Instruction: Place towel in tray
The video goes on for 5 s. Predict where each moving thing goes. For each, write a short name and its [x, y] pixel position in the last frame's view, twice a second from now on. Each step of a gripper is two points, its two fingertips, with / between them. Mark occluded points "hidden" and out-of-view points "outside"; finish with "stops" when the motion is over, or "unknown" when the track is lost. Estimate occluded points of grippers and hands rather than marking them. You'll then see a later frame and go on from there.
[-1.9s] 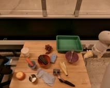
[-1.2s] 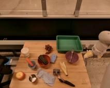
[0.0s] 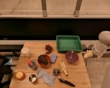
robot's right gripper: [86, 57]/[99, 58] [80, 56]/[91, 54] [65, 58]/[75, 53] [61, 60]/[71, 53] [58, 63]/[67, 55] [47, 71]/[56, 62] [46, 73]/[55, 64] [44, 74]/[53, 64] [43, 76]/[51, 67] [40, 78]/[48, 70] [38, 80]/[46, 71]

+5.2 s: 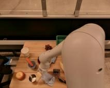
light blue-gray towel: [46, 77] [46, 77] [46, 77] [45, 78] [45, 79] [44, 80] [48, 70] [53, 64] [58, 58] [59, 55] [59, 51]
robot's right gripper: [38, 80]/[46, 71] [40, 78]/[48, 70] [39, 80]/[47, 73] [42, 78]/[45, 75] [42, 78]/[43, 78] [43, 78]/[43, 77] [48, 69]/[49, 68] [55, 62]/[56, 62] [61, 56]/[61, 56] [61, 56]/[61, 56] [61, 52]/[61, 52]

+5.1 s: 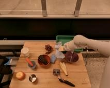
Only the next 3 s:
light blue-gray towel: [59, 51] [61, 44] [62, 41] [62, 40] [63, 40] [63, 39] [64, 39]
robot's right gripper: [61, 50]/[61, 50] [62, 42]/[63, 42] [65, 39]/[65, 39] [65, 38]/[65, 39] [64, 38]/[66, 39] [64, 36]/[68, 39] [64, 35]/[69, 38]

